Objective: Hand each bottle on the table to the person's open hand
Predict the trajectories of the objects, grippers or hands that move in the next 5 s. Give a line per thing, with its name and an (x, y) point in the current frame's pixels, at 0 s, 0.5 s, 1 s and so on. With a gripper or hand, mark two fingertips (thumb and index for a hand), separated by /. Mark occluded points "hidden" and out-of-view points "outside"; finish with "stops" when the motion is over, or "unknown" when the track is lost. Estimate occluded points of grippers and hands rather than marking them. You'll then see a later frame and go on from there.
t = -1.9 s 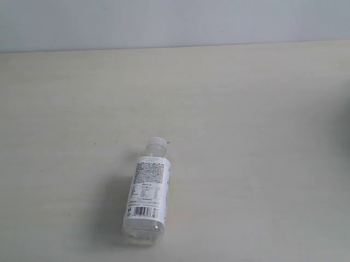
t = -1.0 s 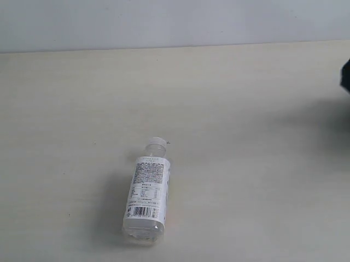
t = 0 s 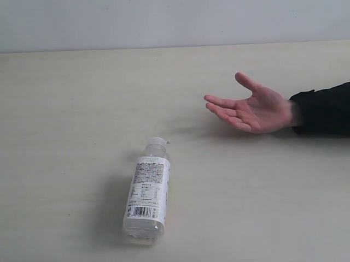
robot's left gripper: outside outside outside outside outside outside outside outside outside (41, 110)/(61, 115) (134, 165)/(183, 188)

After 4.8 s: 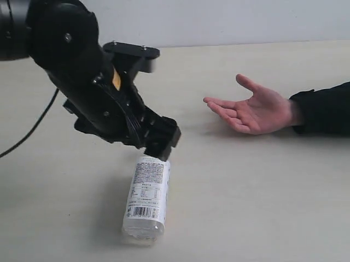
clear plastic bottle with white label: (148, 191) (150, 192) (152, 193) (164, 170) (204, 113) (247, 89) (258, 102) (253, 107) (249, 108) hidden hidden
person's hand: (238, 76)/(205, 99) (238, 77)/(205, 100) (238, 77)/(205, 100) (238, 77)/(205, 100) (238, 77)/(205, 99) (239, 78)/(206, 101) (242, 81)/(211, 110) (244, 81)/(215, 114) (245, 72)/(212, 100) outside outside
robot's left gripper: (120, 141)/(169, 162) (140, 174)/(187, 196) (147, 182)/(182, 198) (154, 174)/(186, 189) (195, 91)/(233, 102) (248, 85)/(291, 76) (247, 111)/(279, 99) (244, 111)/(281, 97) (247, 88)/(289, 72) (229, 34)/(229, 34) (190, 38)/(191, 38)

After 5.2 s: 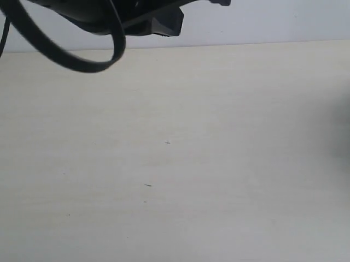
robot's left gripper: (179, 27)/(179, 27) (150, 79)/(151, 79) (3, 130)/(3, 130) outside outside outside stops

